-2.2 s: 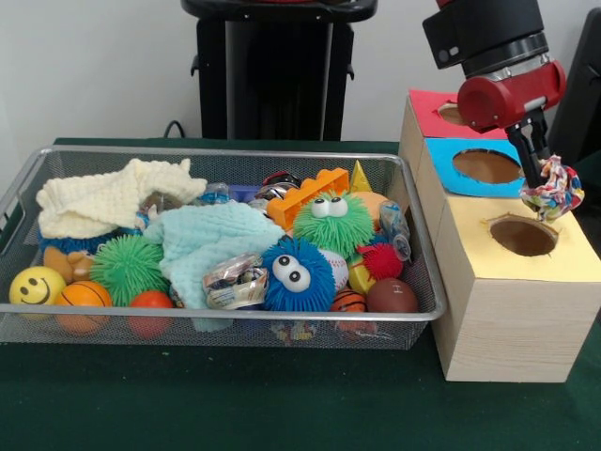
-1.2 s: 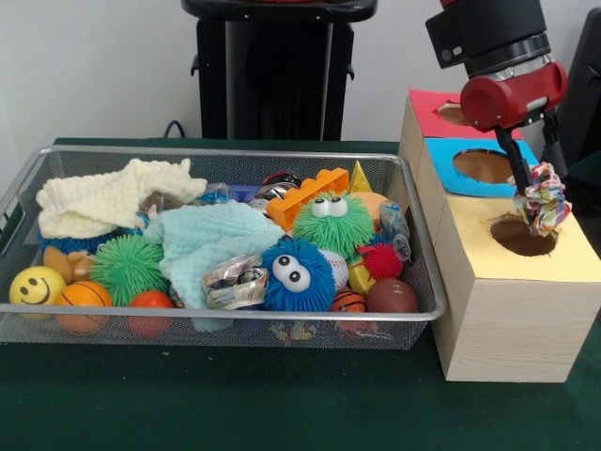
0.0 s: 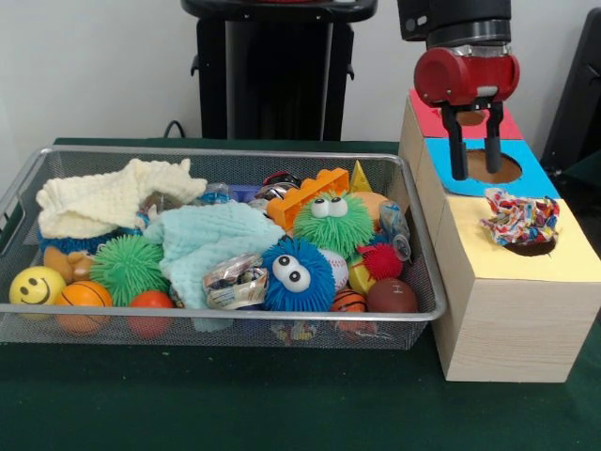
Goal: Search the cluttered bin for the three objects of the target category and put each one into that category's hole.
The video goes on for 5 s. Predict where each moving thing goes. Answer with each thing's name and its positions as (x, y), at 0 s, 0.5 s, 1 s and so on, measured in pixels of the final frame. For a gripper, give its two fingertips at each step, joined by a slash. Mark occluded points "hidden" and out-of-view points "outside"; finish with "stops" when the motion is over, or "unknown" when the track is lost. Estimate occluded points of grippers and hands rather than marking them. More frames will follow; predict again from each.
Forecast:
gripper: (488, 171)/(465, 176) (468, 168)/(443, 171) (460, 176)/(434, 180) (462, 177)/(450, 179) (476, 175)/(476, 175) (496, 173)/(496, 173) (513, 176)/(513, 176) (511, 184)/(511, 184) (510, 190)/(510, 190) (509, 195)/(509, 195) (514, 197)/(514, 197)

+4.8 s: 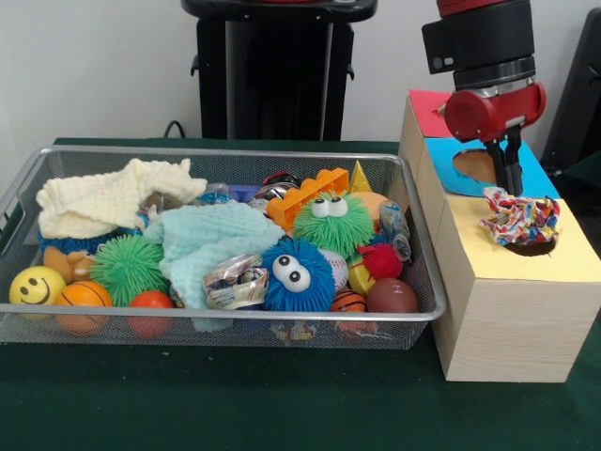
gripper: (512, 196)/(512, 196) (515, 198)/(515, 198) (513, 200)/(513, 200) (512, 199)/(512, 199) (516, 197)/(516, 197) (523, 197)/(523, 197) (528, 190)/(528, 190) (533, 183)/(533, 183) (539, 181)/(539, 181) (544, 180)/(544, 180) (527, 184)/(527, 184)

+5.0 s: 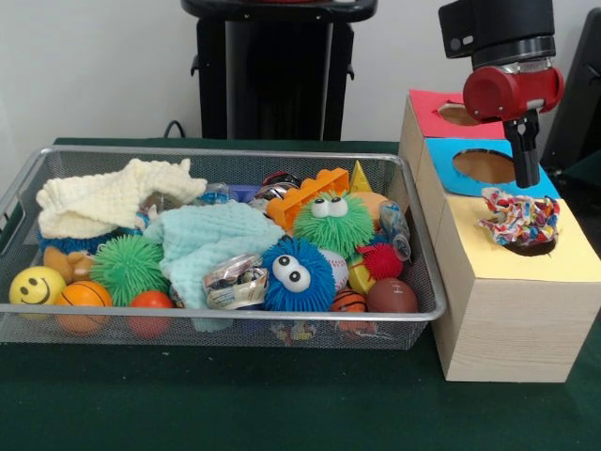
crumpled multicolored wrapper: (520, 218) (520, 218) (520, 218) (520, 218) (520, 218) (520, 218) (523, 220) (529, 225) (530, 231) stops
gripper: (528, 184)/(528, 184) (511, 186)/(511, 186) (508, 186)/(508, 186) (508, 186)/(508, 186) (508, 186)/(508, 186) (507, 189)/(507, 189) (505, 200)/(505, 200) (518, 209)/(518, 209) (526, 231)/(526, 231) (518, 274)/(518, 274) (514, 279)/(514, 279)

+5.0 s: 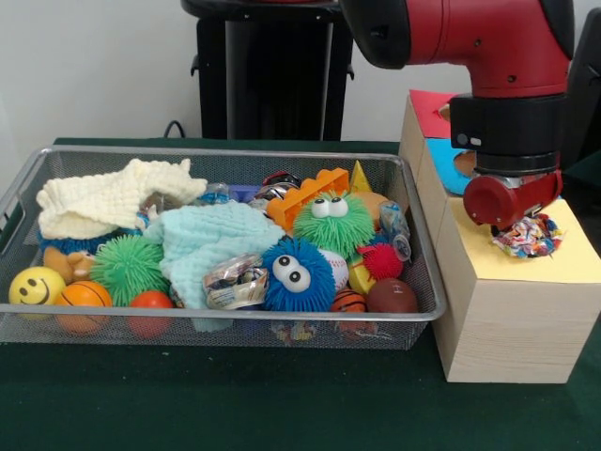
gripper: (501, 271)/(501, 271) (488, 266)/(488, 266) (487, 268)/(487, 268) (487, 268)/(487, 268) (487, 268)/(487, 268) (494, 273)/(494, 273) (499, 271)/(499, 271) (499, 267)/(499, 267) (501, 250)/(501, 250) (503, 243)/(503, 243) (502, 240)/(502, 240)

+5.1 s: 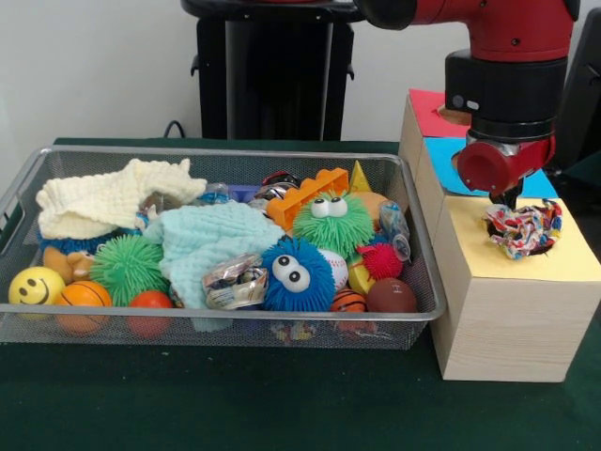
gripper: (502, 244)/(502, 244) (502, 242)/(502, 242) (501, 228)/(501, 228) (485, 189)/(485, 189) (480, 175)/(480, 175) (499, 179)/(499, 179) (574, 186)/(574, 186) outside (583, 187)/(583, 187) (562, 194)/(562, 194) (530, 210)/(530, 210)

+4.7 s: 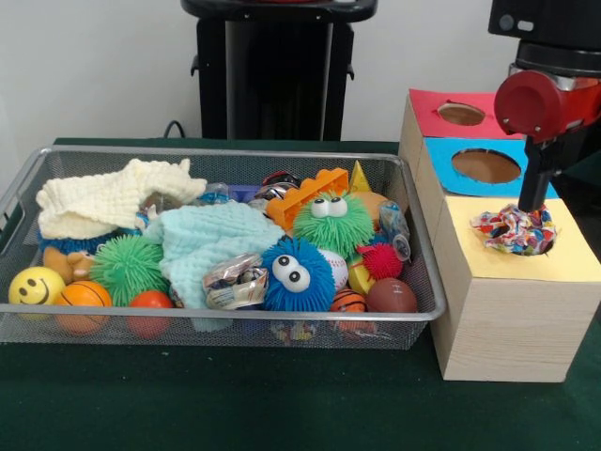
gripper: (530, 209)/(530, 209) (524, 214)/(524, 214) (523, 220)/(523, 220) (524, 227)/(524, 227) (516, 238)/(516, 238) (505, 238)/(505, 238) (504, 235)/(504, 235) (512, 253)/(512, 253) (506, 270)/(506, 270) (511, 258)/(511, 258) (527, 232)/(527, 232)

